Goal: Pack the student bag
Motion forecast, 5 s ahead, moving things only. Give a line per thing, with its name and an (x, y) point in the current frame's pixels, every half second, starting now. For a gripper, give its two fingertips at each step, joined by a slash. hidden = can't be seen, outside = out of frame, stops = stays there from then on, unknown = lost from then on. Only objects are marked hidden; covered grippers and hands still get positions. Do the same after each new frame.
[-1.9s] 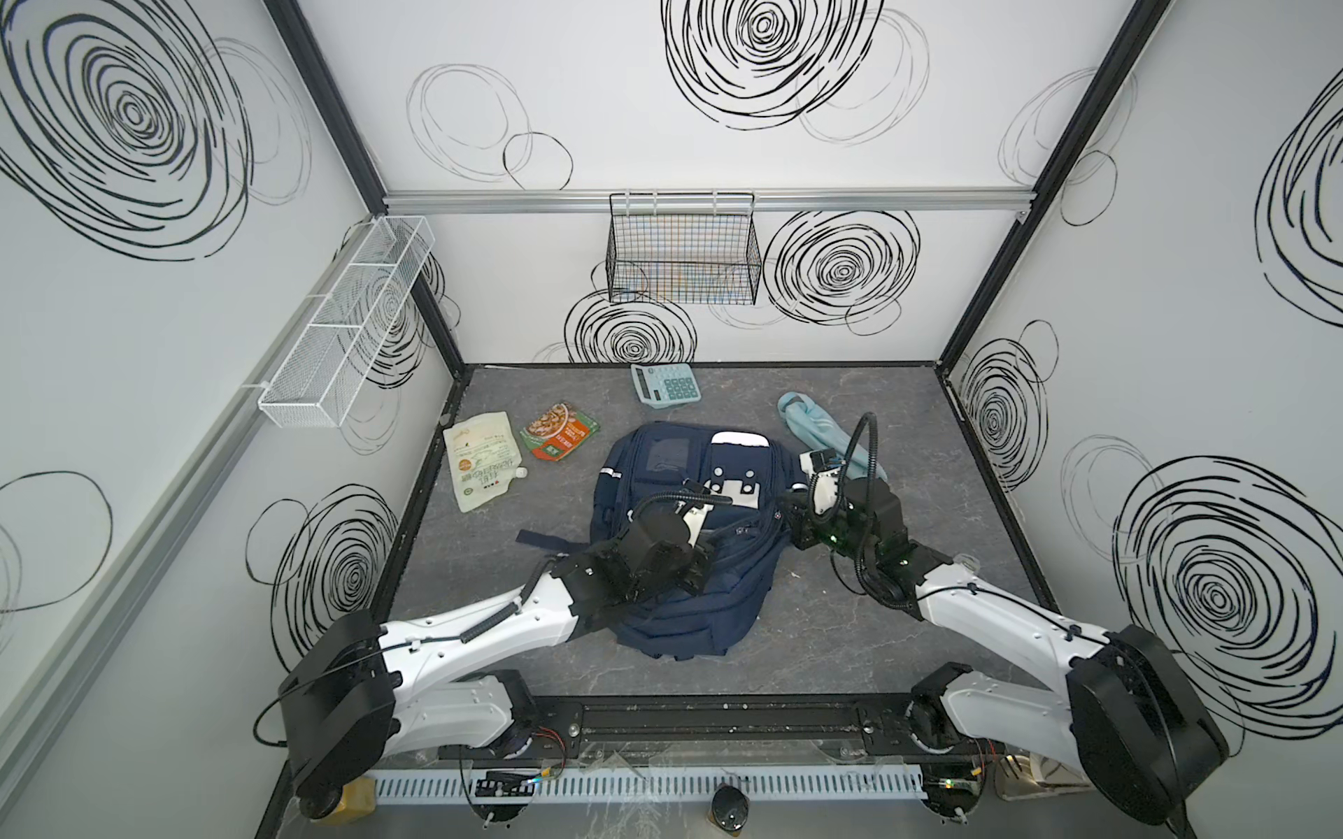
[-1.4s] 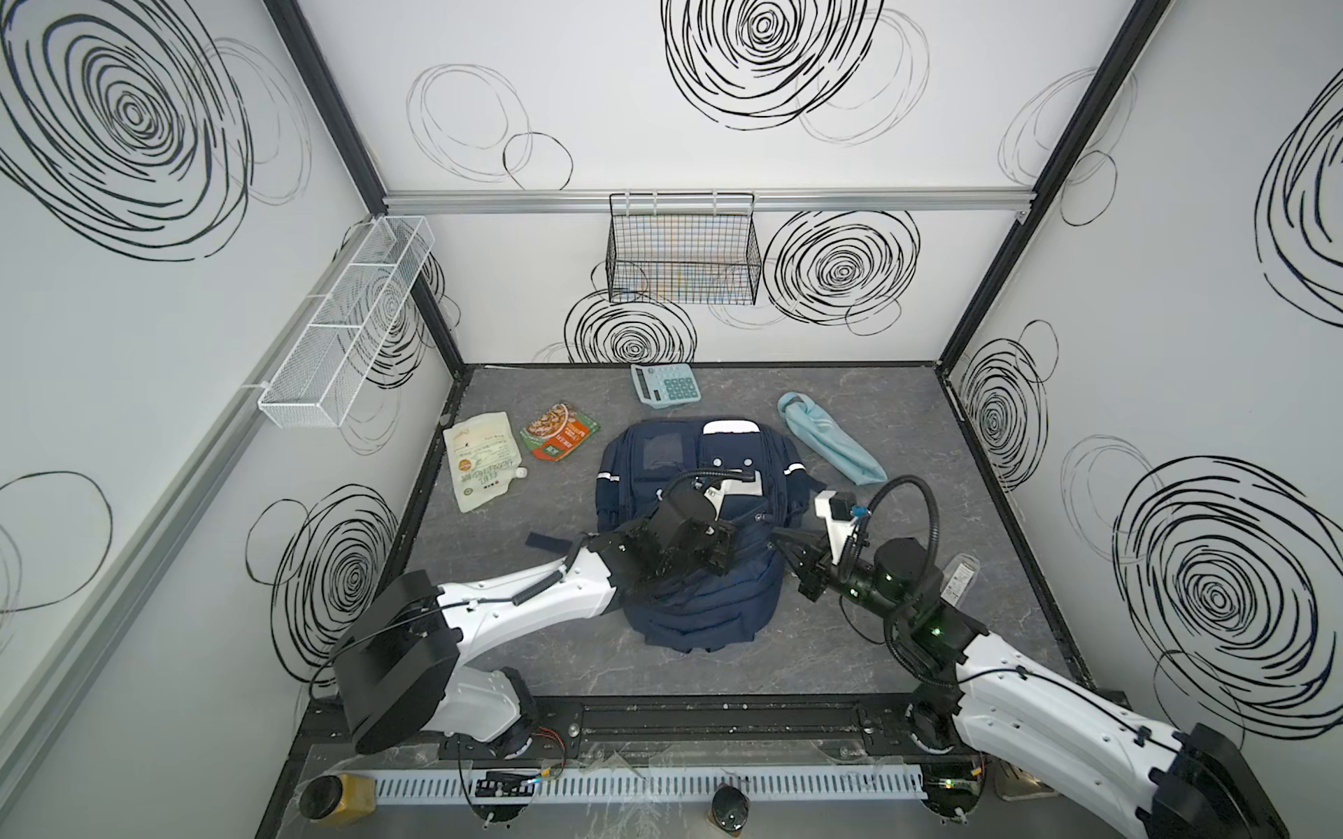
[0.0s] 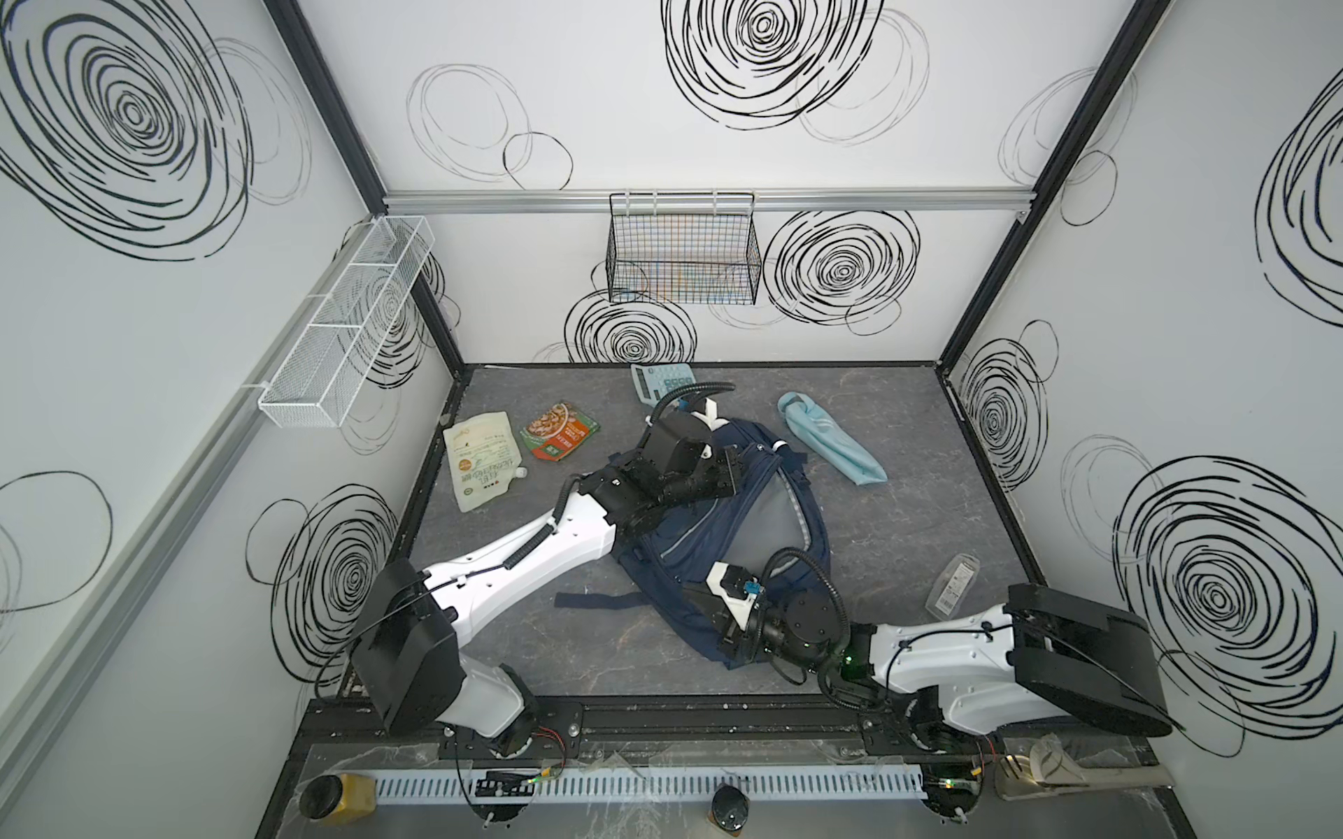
light blue pencil pouch: (831, 438) (831, 438) (831, 438) (827, 438) (825, 435) (824, 423) (806, 451) (778, 496) (760, 494) hidden hidden
left gripper: (745, 461)/(745, 470) (722, 461)/(722, 470) (720, 468)/(720, 476) stops
right gripper: (690, 589)/(688, 596) (728, 560)/(718, 602) (844, 436)/(844, 461) (830, 438)/(831, 460) (825, 438)/(827, 457) (836, 437)/(837, 449) (817, 465)/(819, 476) (781, 511)/(783, 521) (746, 518)/(746, 529) (728, 533)/(728, 544) (726, 539)/(726, 551)

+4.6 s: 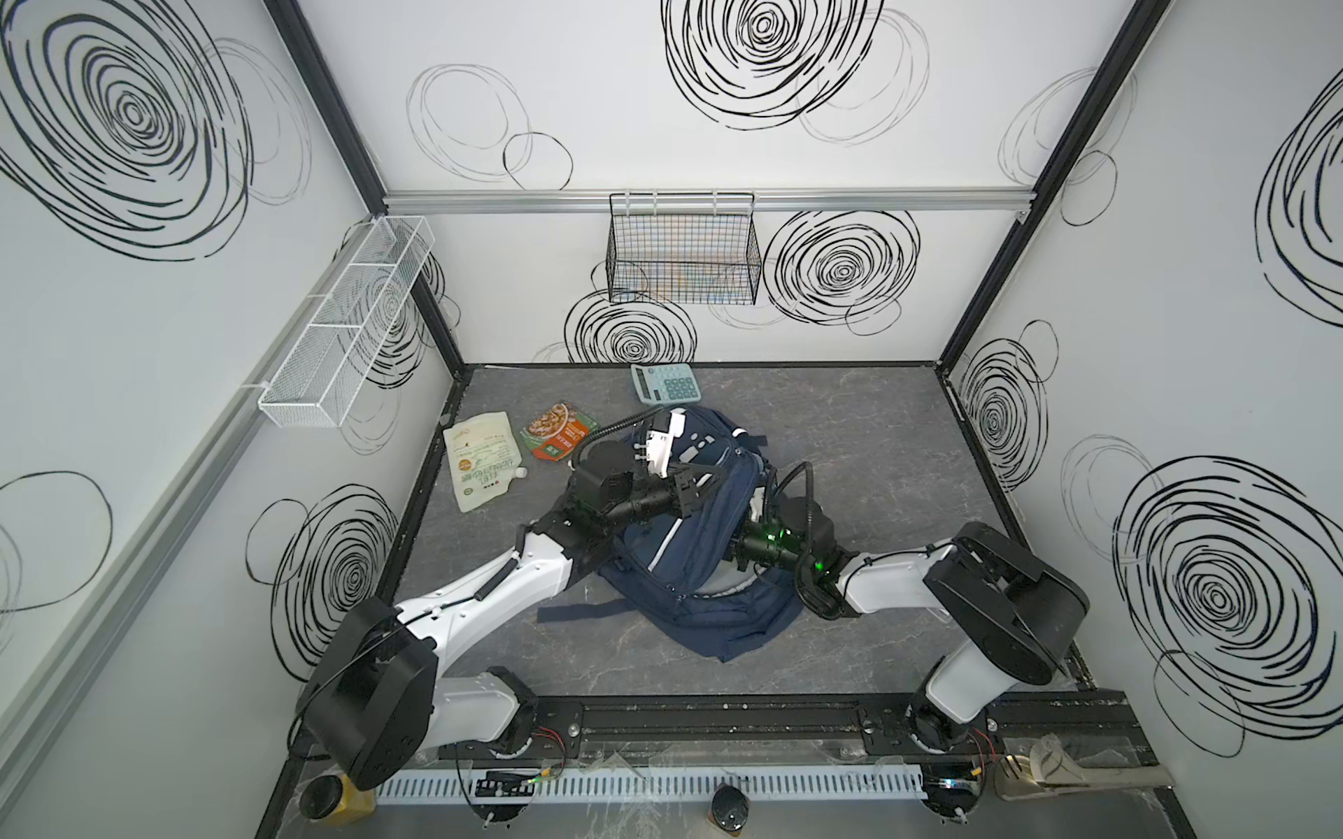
left gripper: (716, 476)/(716, 485) (720, 476)/(720, 485) (720, 474)/(720, 482) (720, 475)/(720, 484) (723, 474)/(722, 485) (728, 449)/(723, 469) (692, 378)/(685, 407) (647, 383)/(645, 404) (641, 373)/(639, 387) (638, 380)/(636, 393) (634, 388)/(632, 399)
right gripper: (726, 537)/(726, 547) (726, 539)/(726, 552) (774, 489)/(787, 518) (825, 472)/(825, 497) (861, 456)/(853, 477) (841, 435)/(833, 459) (813, 408)/(805, 433) (797, 412)/(789, 435) stops

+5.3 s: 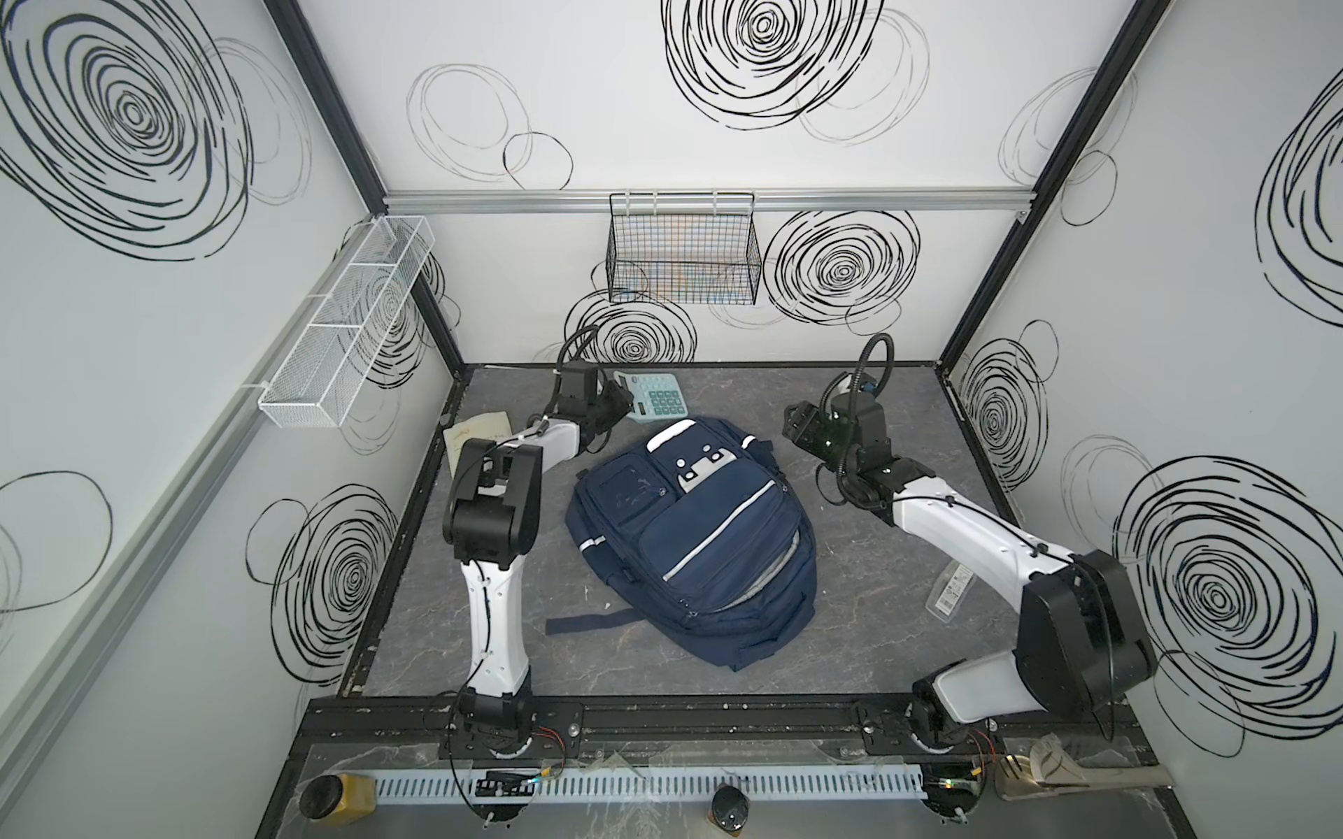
light blue calculator: (651, 396) (628, 392) (638, 405) (674, 430) (708, 452) (719, 462) (744, 445) (857, 467) (876, 496) (820, 526) (788, 538)
left gripper: (632, 392)/(630, 403) (608, 395)/(609, 407) (614, 408)/(613, 421) (644, 426)/(640, 439) (673, 442)/(668, 454) (683, 450)/(677, 461) (675, 439)/(681, 454) (749, 521)/(736, 545) (773, 543)/(763, 562) (744, 529)/(739, 540) (728, 522)/(726, 531)
right gripper: (791, 407)/(785, 432) (806, 399)/(804, 432) (817, 407)/(826, 446) (793, 434)/(813, 473) (737, 463)/(764, 500) (718, 462)/(739, 492) (746, 439)/(752, 452) (857, 459)/(860, 473) (875, 487)/(877, 500) (821, 517)/(825, 528) (793, 527)/(797, 537)

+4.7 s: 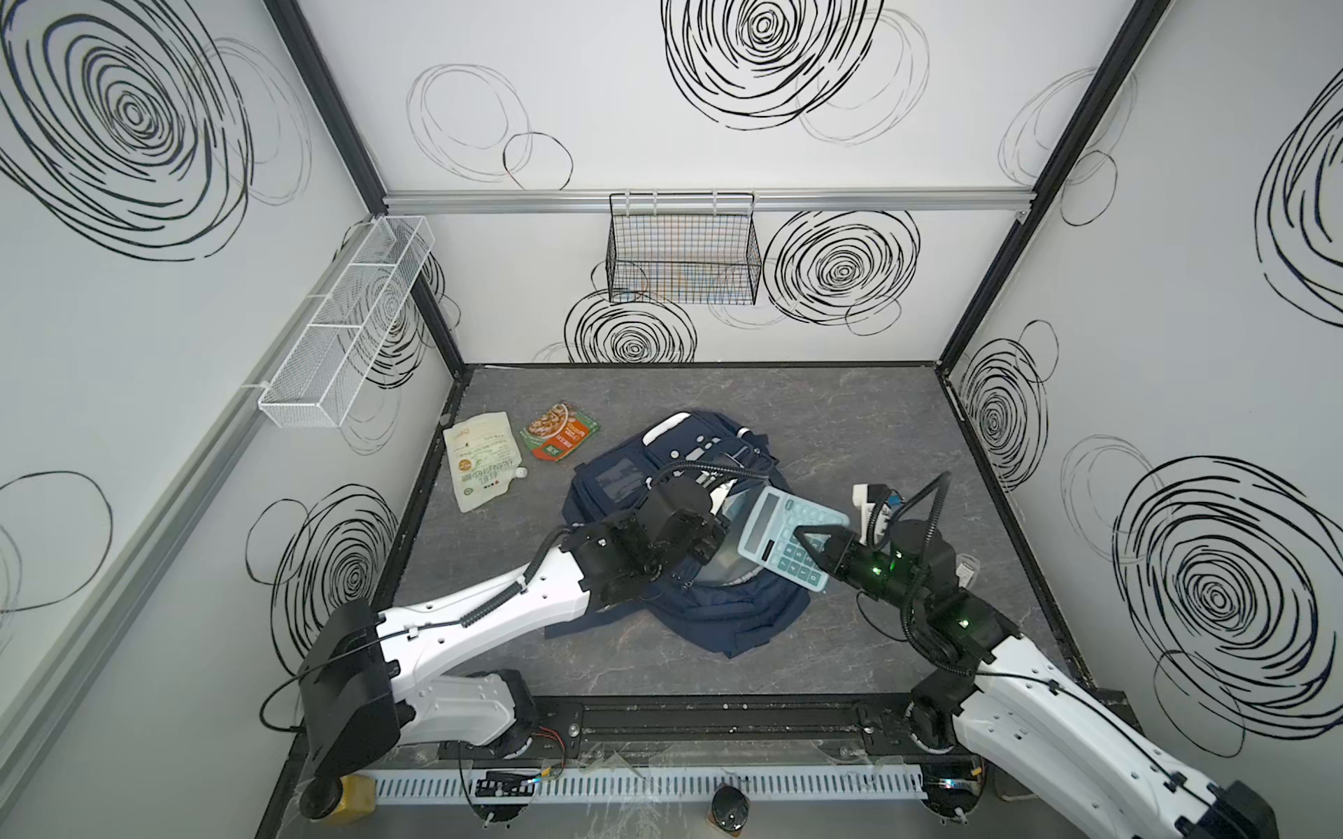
navy blue backpack: (690, 531) (700, 534) (710, 538) (747, 545) (753, 535) (695, 509) (679, 505) (699, 499) (683, 490) stops
light blue calculator: (793, 539) (784, 537) (776, 536) (795, 537) (818, 539) hidden hidden (737, 487) (722, 477) stops
left gripper: (728, 522)/(726, 531) (728, 521)/(725, 531) (728, 521)/(724, 531) (702, 526)/(698, 536) (689, 543)/(685, 552) (715, 563)/(711, 573) (714, 560)/(710, 570) (688, 533)/(684, 541) (677, 529)/(672, 537) (680, 537)/(676, 545) (680, 545)/(676, 553)
right gripper: (795, 529)/(799, 539) (792, 526)/(795, 536) (788, 523)/(791, 534) (817, 521)/(818, 532) (817, 498)/(817, 509) (765, 466)/(765, 477) (760, 460)/(761, 473) (766, 440)/(770, 461) (756, 516)/(774, 547) (703, 587)/(726, 623) (706, 579)/(715, 599)

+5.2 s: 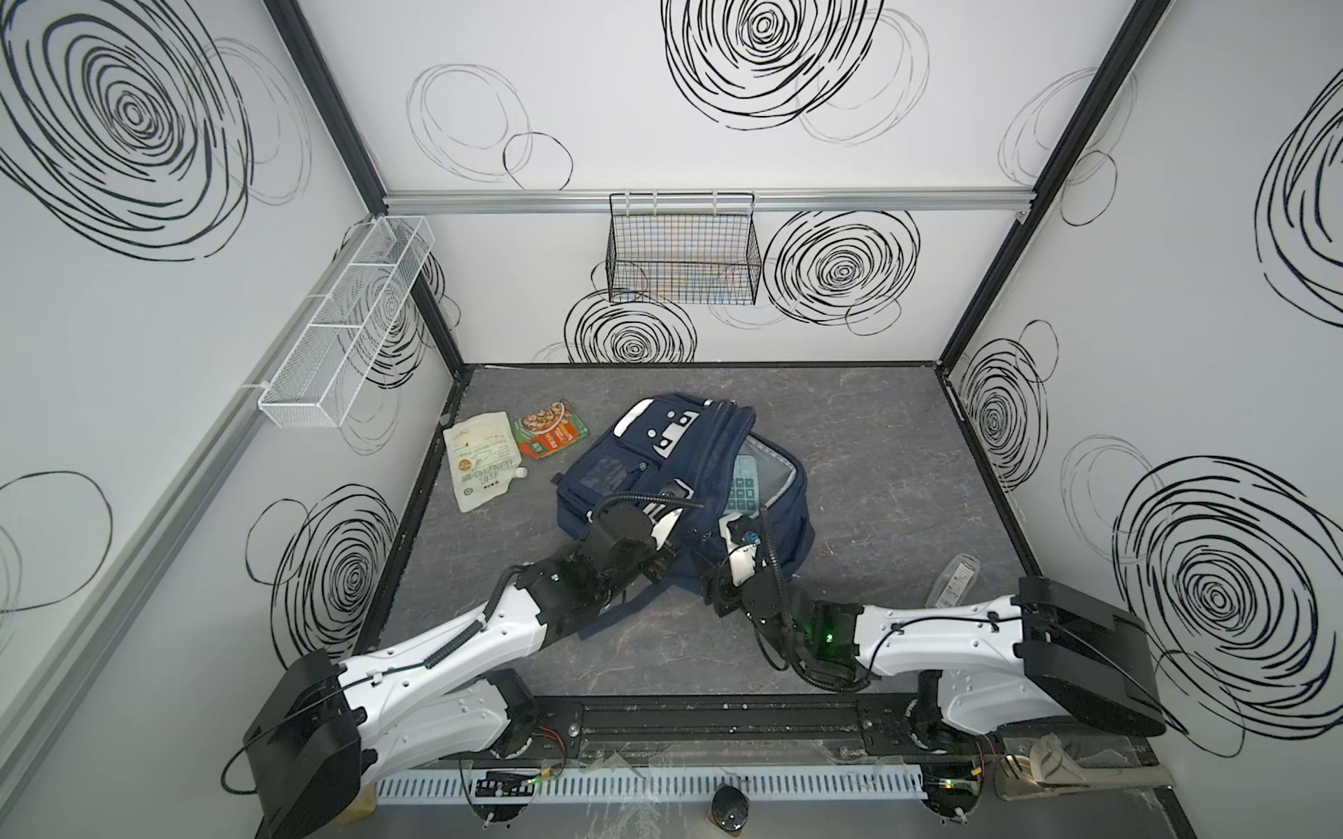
left gripper: (680, 550)/(676, 558) (680, 548)/(676, 557) (680, 547)/(676, 556) (686, 547)/(682, 556) (695, 581)/(690, 589) (686, 577)/(682, 585) (685, 572)/(681, 581) (684, 568)/(680, 576) stops
right gripper: (703, 571)/(707, 585) (704, 555)/(708, 567) (703, 543)/(707, 552) (701, 556)/(705, 564) (705, 573)/(709, 581) (703, 573)/(707, 581) (702, 576)/(706, 585) (701, 580)/(705, 590) (703, 578)/(707, 588) (707, 572)/(711, 582) (732, 554)/(737, 565)

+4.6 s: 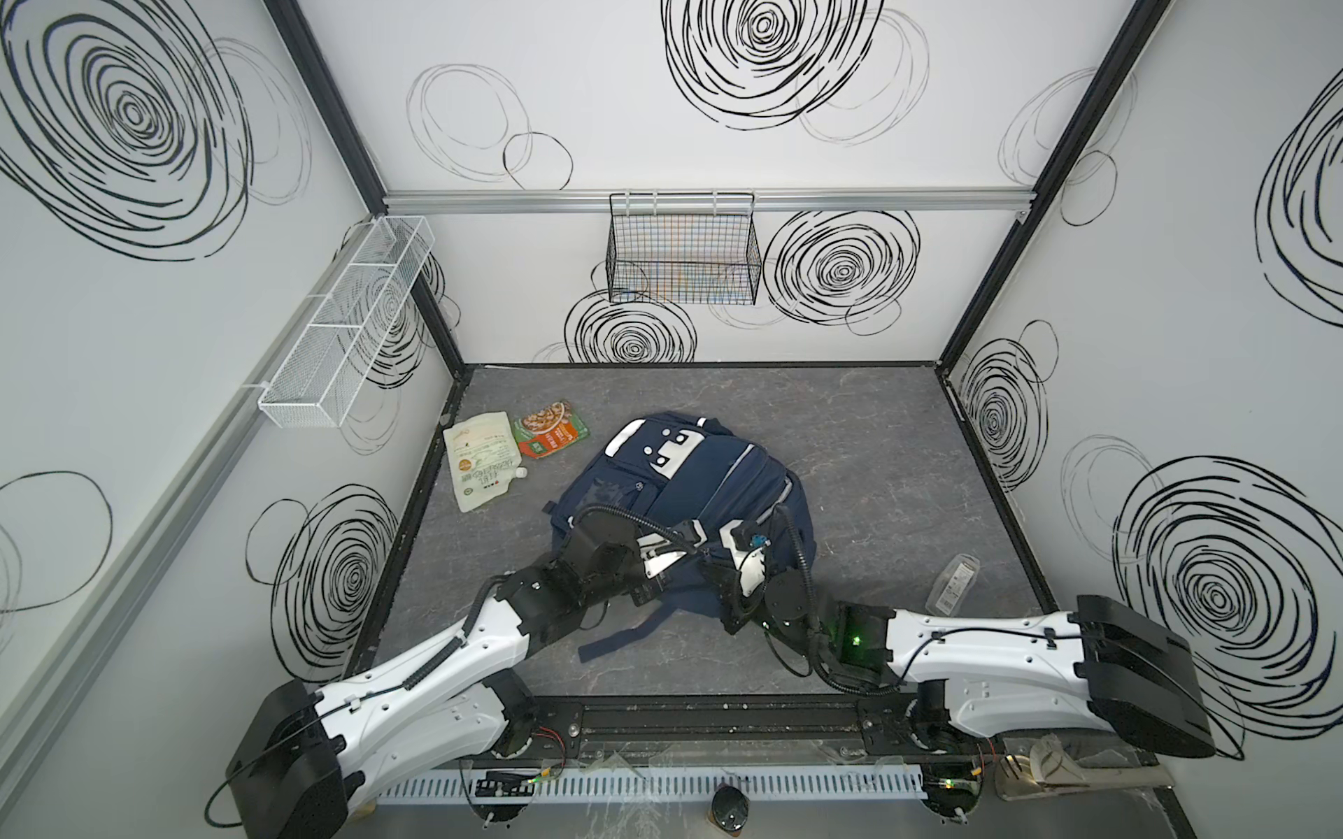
navy blue backpack: (680, 516) (677, 516) (674, 518) (670, 524) (667, 529) (666, 534) (664, 532) (659, 531) stops
left gripper: (682, 564)/(678, 573) (677, 564)/(673, 573) (684, 566)/(680, 575) (710, 571)/(705, 581) (729, 576)/(724, 588) (700, 584)/(690, 603) (669, 575)/(662, 589) (675, 573)/(668, 587) (689, 574)/(681, 590) (707, 571)/(699, 587) (697, 571)/(690, 585)
right gripper: (707, 571)/(711, 581) (739, 550)/(743, 561) (756, 542)/(760, 553) (751, 553)/(755, 563) (746, 562)/(750, 571) (762, 537)/(766, 547) (747, 537)/(752, 546) (735, 542)/(739, 551) (726, 546)/(730, 554) stops

